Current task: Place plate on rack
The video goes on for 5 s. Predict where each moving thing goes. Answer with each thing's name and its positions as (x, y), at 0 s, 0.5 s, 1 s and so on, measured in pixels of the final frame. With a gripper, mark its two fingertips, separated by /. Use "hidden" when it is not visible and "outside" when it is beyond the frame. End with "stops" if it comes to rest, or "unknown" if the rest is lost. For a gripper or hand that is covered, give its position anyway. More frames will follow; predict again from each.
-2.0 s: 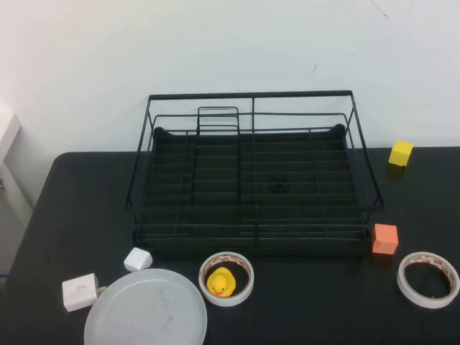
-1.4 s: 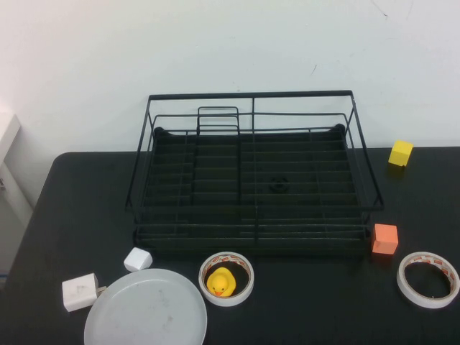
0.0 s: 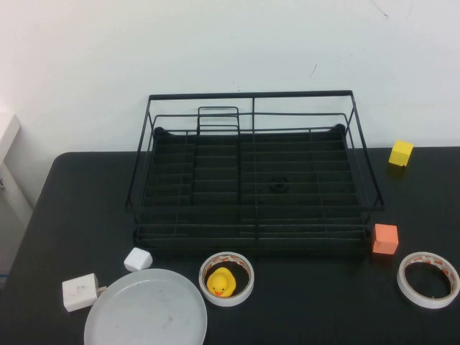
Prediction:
robot's left gripper: outside outside outside (58, 291)/(58, 291) (76, 325)/(77, 324) (76, 320)/(87, 316) (72, 335)/(91, 328) (82, 276)/(85, 275) (40, 236)/(40, 236) (18, 307)/(19, 307) (13, 302)/(13, 302)
robot's right gripper: outside outside outside outside outside outside outside outside (388, 338)/(388, 338) (249, 317)/(249, 317) (186, 332)/(206, 327)

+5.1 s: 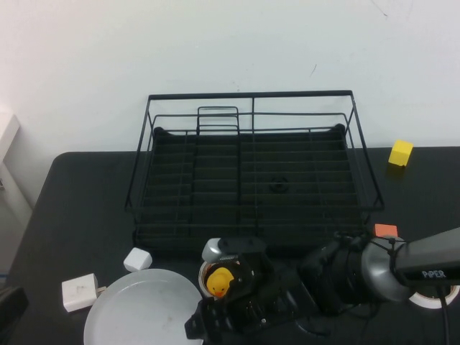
robot's left gripper: (15, 302)/(16, 302) (16, 301)/(16, 301) (17, 302)/(17, 302) (21, 308)/(21, 308) (20, 305)/(20, 305) (22, 305)/(22, 305) stops
robot's right gripper: (187, 331)/(213, 325) (176, 320)/(198, 314) (170, 324)/(184, 321) (172, 329)/(180, 329) (210, 336)/(232, 335) (186, 319)/(212, 324) (179, 311)/(202, 319) (179, 309)/(200, 320) (189, 315)/(200, 316) (191, 307)/(204, 308) (184, 326)/(202, 328)

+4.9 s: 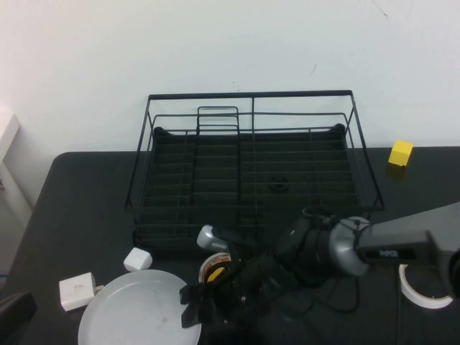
light grey round plate: (139, 326) (139, 326) (140, 325) (133, 325) (133, 312) (160, 280) (190, 259) (153, 265) (138, 259) (119, 212) (94, 140)
robot's left gripper: (24, 306)/(24, 306) (24, 306)/(24, 306) (24, 307)/(24, 307) (25, 307)/(25, 307) (35, 307)/(36, 307) (28, 277)/(30, 277) (13, 322)/(53, 312) (34, 297)/(70, 291) (46, 297)/(52, 297) (18, 247)/(25, 249) outside
robot's right gripper: (183, 320)/(201, 322) (184, 322)/(201, 327) (192, 326)/(200, 329) (197, 328)/(197, 328) (179, 288)/(180, 287) (228, 224)/(229, 224) (286, 195)/(287, 195) (261, 197)/(261, 196) (257, 194)/(257, 193) (235, 193)/(249, 172) (359, 84)/(369, 57)

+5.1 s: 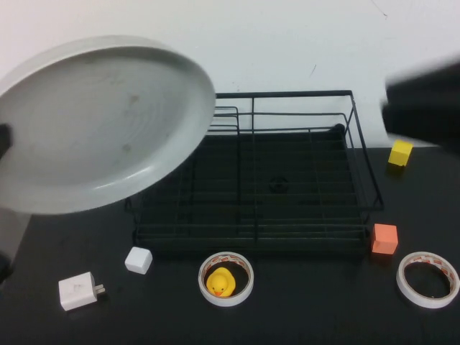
light grey round plate: (88, 125) (142, 66) (184, 75) (197, 104) (215, 114) (214, 109) (216, 123) (219, 142) (221, 141) stops
robot's left gripper: outside (86, 27)/(92, 32) (144, 39)/(147, 44) (166, 82)/(167, 86) (188, 81)/(190, 85) (186, 74)/(188, 78) (188, 95)/(190, 100) (186, 86)/(201, 109) (174, 34)/(186, 48) outside (60, 105)/(60, 105)
robot's right gripper: (389, 109)/(392, 98) (439, 288)/(439, 288) outside outside outside outside outside outside outside outside outside

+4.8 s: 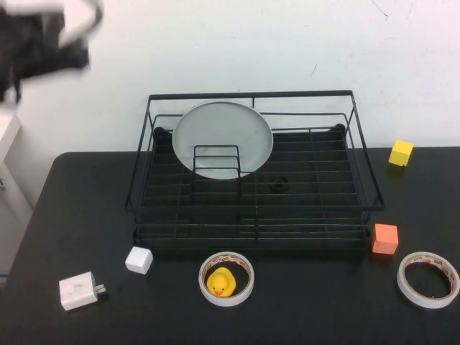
robot's left gripper: (58, 13)/(58, 13) (50, 178)/(50, 178) (11, 211)/(11, 211) (61, 271)/(61, 271) (42, 253)/(42, 253) outside outside outside outside outside outside

